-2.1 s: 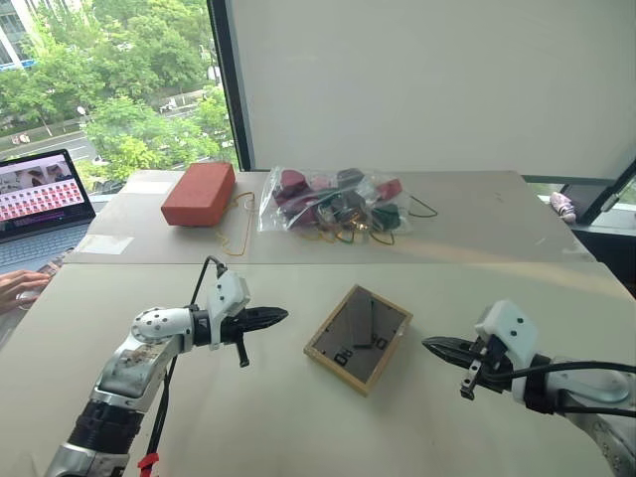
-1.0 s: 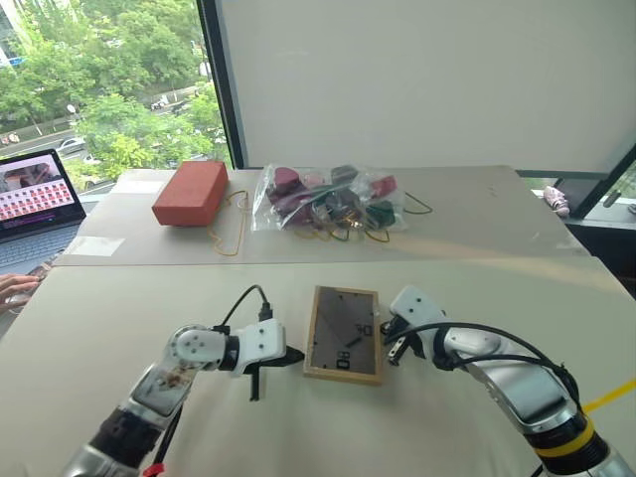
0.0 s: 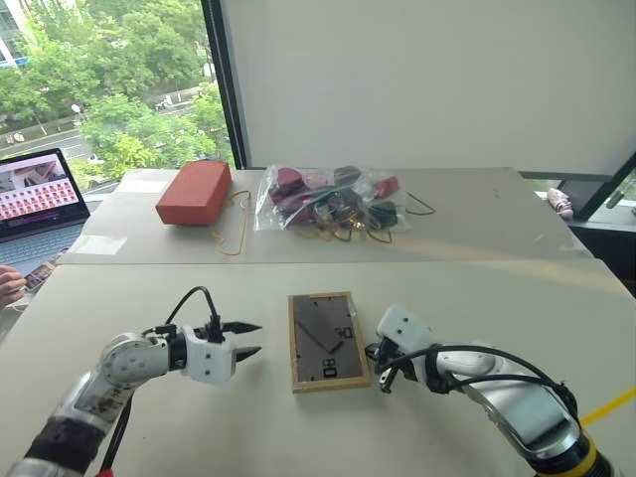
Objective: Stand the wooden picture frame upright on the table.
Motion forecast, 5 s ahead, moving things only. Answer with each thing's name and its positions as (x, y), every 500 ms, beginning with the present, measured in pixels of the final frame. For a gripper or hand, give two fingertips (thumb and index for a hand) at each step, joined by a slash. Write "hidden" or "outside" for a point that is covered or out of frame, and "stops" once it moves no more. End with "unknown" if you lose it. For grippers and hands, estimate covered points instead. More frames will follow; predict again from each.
wooden picture frame: (329, 341) (322, 338) (311, 334) (308, 334) (307, 334) (305, 333) (303, 333) (303, 332) (302, 328) (297, 323) (295, 327)
left gripper: (262, 327)/(261, 348) (290, 330)/(284, 350) (310, 335)/(301, 348) (307, 336)/(298, 350) (306, 337)/(297, 351) (304, 336)/(295, 350) (302, 336)/(294, 350) (302, 335)/(294, 349) (300, 328)/(292, 347) (296, 318)/(289, 355) (290, 324)/(290, 362)
right gripper: (365, 352)/(366, 349) (362, 353)/(363, 350) (357, 354)/(358, 351) (368, 282)/(385, 270) (314, 295)/(335, 284) (338, 322)/(354, 311) (353, 348)/(358, 350) (343, 321)/(342, 365) (325, 325)/(328, 352) (323, 319)/(321, 340) (321, 323)/(319, 344)
human hand: (23, 292)/(26, 281) (24, 291)/(27, 279) (23, 291)/(26, 279) (19, 293)/(20, 282) (16, 295)/(17, 283) (14, 296)/(15, 284) (13, 297)/(13, 285) (14, 296)/(14, 284) (12, 296)/(12, 284) outside (28, 294)/(31, 286)

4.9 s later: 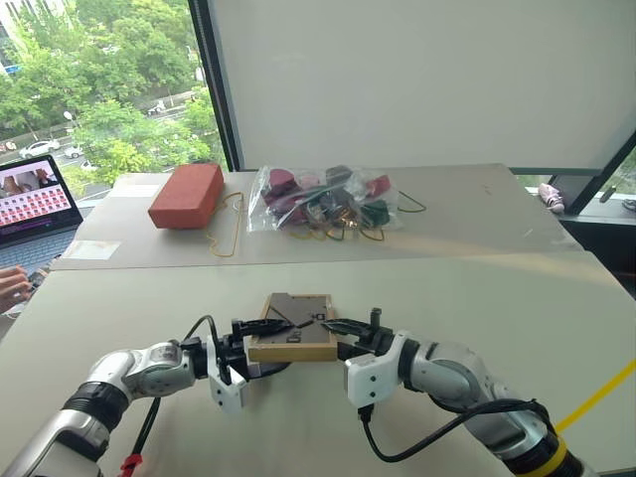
wooden picture frame: (295, 327) (297, 327) (299, 328) (307, 335) (309, 335) (310, 337) (315, 339) (317, 340) (315, 337) (320, 332) (337, 317)
left gripper: (293, 324)/(292, 362) (285, 324)/(283, 358) (284, 325)/(279, 348) (294, 338)/(288, 358) (295, 339)/(290, 359) (296, 341)/(291, 360) (301, 343)/(296, 363) (304, 345)/(298, 365) (302, 341)/(296, 361) (299, 336)/(295, 357) (285, 320)/(291, 346)
right gripper: (321, 323)/(319, 344) (323, 323)/(321, 344) (324, 324)/(322, 345) (395, 309)/(392, 345) (343, 275)/(364, 255) (301, 318)/(312, 305) (294, 331)/(308, 312) (335, 327)/(350, 323) (372, 332)/(379, 377) (336, 323)/(343, 348) (353, 309)/(361, 322)

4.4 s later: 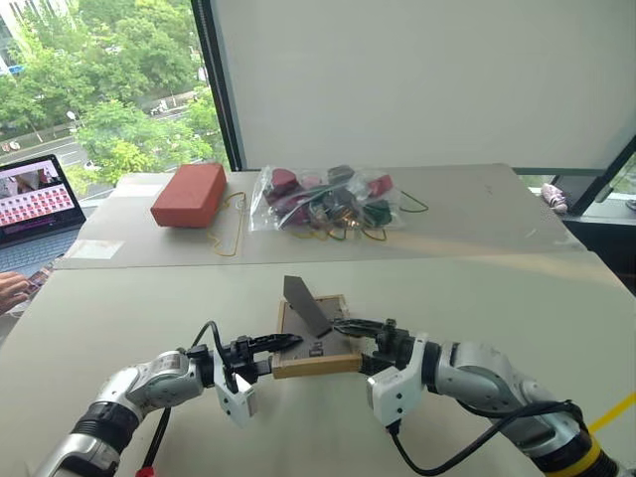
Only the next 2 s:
wooden picture frame: (316, 335) (334, 320) (352, 306) (364, 295) (373, 294)
left gripper: (302, 339)/(296, 359) (288, 323)/(292, 348) (273, 308)/(288, 337) (263, 296)/(285, 329) (261, 299)/(284, 332)
right gripper: (333, 326)/(340, 354) (350, 312)/(358, 327) (367, 298)/(375, 301) (380, 288)/(389, 281) (409, 291)/(423, 274)

